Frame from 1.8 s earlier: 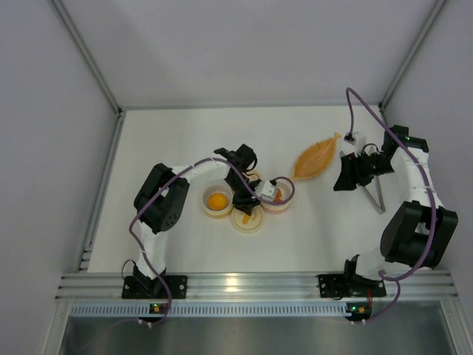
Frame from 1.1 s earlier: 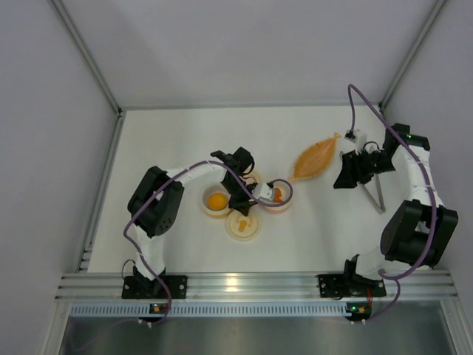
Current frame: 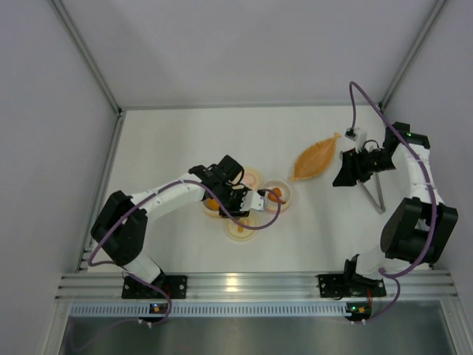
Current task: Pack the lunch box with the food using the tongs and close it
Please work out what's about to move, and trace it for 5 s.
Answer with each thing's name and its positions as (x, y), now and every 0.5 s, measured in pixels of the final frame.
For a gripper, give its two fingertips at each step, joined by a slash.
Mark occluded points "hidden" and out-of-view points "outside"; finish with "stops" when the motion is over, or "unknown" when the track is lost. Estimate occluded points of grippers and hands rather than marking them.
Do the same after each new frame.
cream lid with orange tab: (241, 226) (241, 227) (243, 228) (248, 225) (249, 224) (249, 223) (250, 223) (249, 214) (229, 194) (218, 188) (215, 193)
robot's left gripper: (241, 210)/(239, 219) (246, 198)/(245, 219) (238, 219)/(237, 233) (242, 219)/(242, 226) (243, 214)/(243, 227) (249, 211)/(249, 224) (253, 214)/(252, 222) (250, 214)/(250, 215) (230, 181)/(230, 181) (213, 181)/(213, 181) (212, 189)/(213, 189)

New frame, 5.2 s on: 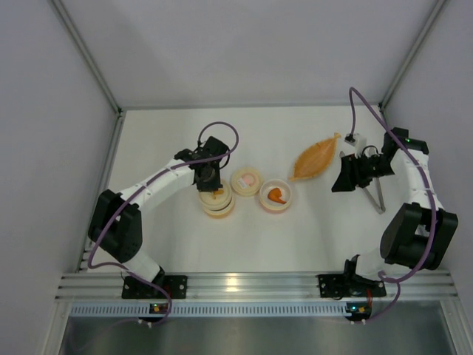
cream lid with orange tab: (215, 194) (216, 195) (217, 197) (217, 200) (217, 199) (219, 200) (220, 201) (220, 202) (220, 203) (221, 203) (228, 208)
yellow bowl with round orange food: (217, 201) (217, 201) (217, 201) (218, 203) (218, 203) (219, 204) (220, 204) (220, 205) (220, 206) (222, 206) (228, 211)
robot's left gripper: (213, 190)/(213, 190) (215, 191)/(215, 191) (215, 191)/(216, 191) (214, 195)/(215, 195) (215, 193)/(215, 193) (216, 194)/(217, 194) (216, 196)/(216, 196) (217, 197)/(217, 197) (218, 197)/(218, 197) (220, 198)/(221, 198) (230, 203)/(230, 204)

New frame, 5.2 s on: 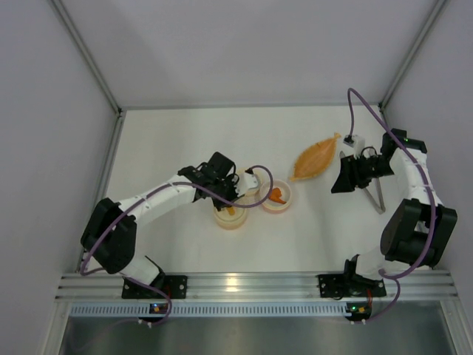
cream lid with orange tab: (230, 211) (226, 205) (214, 191) (203, 178) (199, 181) stops
yellow bowl with round orange food: (230, 213) (226, 208) (214, 195) (203, 181) (199, 184) stops
robot's left gripper: (230, 205)/(231, 206) (227, 200)/(227, 200) (203, 175)/(203, 175) (201, 171)/(202, 174) (191, 164)/(197, 176) (193, 161)/(198, 168) (200, 178)/(200, 178) (194, 174)/(194, 174) (191, 164)/(194, 164) (237, 158)/(238, 170) (254, 172)/(249, 183)

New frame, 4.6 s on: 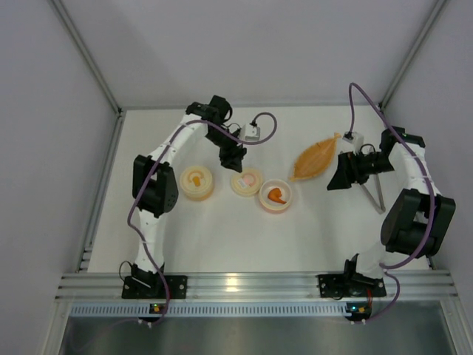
cream lid with pink tab: (247, 181) (247, 182) (245, 184) (235, 212) (236, 214) (237, 215) (238, 216) (238, 217) (238, 217) (238, 217) (234, 229)
robot's left gripper: (243, 159)/(242, 172) (254, 173)/(249, 183) (251, 177)/(246, 187) (234, 201)/(236, 208) (232, 204)/(236, 212) (235, 205)/(235, 207) (233, 207)/(233, 207) (235, 202)/(237, 214) (238, 204)/(238, 216) (241, 205)/(241, 211) (240, 210)/(240, 210)

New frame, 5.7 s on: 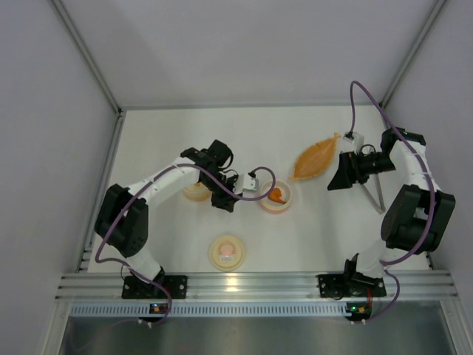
cream lid with pink tab: (227, 253) (227, 253) (227, 253) (227, 252) (228, 250) (229, 239) (234, 209) stops
pink bowl with chicken wing: (276, 195) (276, 195) (276, 195) (276, 195) (276, 195) (276, 195) (279, 194) (283, 194) stops
robot's left gripper: (233, 207)/(233, 212) (211, 204)/(213, 209) (194, 188)/(198, 195) (188, 190)/(193, 196) (188, 186)/(193, 191) (186, 185)/(191, 190) (204, 204)/(209, 210) (208, 211)/(215, 216) (216, 206)/(223, 209) stops
robot's right gripper: (328, 188)/(338, 184) (292, 209)/(297, 200) (249, 232)/(253, 222) (234, 244)/(238, 235) (230, 236)/(232, 232) (237, 224)/(237, 224) (246, 200)/(246, 200) (241, 202)/(249, 200) (240, 202)/(245, 200) (238, 202)/(245, 199) (236, 203)/(242, 201)

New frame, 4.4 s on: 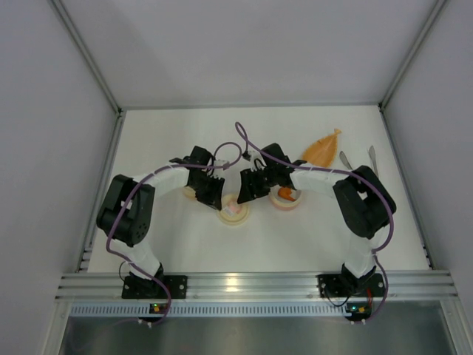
cream lid with orange tab: (197, 181) (195, 181) (195, 180) (194, 180) (194, 180) (194, 180) (194, 180) (191, 178) (187, 176) stops
yellow bowl with round orange food: (197, 184) (196, 184) (195, 183) (195, 183) (195, 183) (195, 183) (195, 183) (191, 181) (188, 179) stops
cream lid with pink tab: (234, 209) (234, 210) (234, 211) (234, 211) (234, 211) (234, 211) (235, 211) (236, 212) (242, 203) (262, 187) (292, 184)
robot's left gripper: (217, 207)/(221, 209) (219, 205)/(222, 206) (220, 205)/(222, 206) (220, 205)/(222, 206) (220, 205)/(222, 206) (220, 205)/(222, 206) (220, 205)/(222, 206) (214, 203)/(228, 206) (203, 185)/(217, 192) (193, 183)/(208, 189) (200, 177)/(213, 182)
robot's right gripper: (238, 201)/(245, 199) (236, 203)/(242, 201) (235, 204)/(239, 203) (234, 204)/(237, 203) (233, 205)/(237, 205) (233, 207)/(236, 206) (233, 208)/(235, 208) (237, 207)/(237, 207) (237, 201)/(237, 201) (271, 177)/(271, 177) (291, 180)/(292, 179)

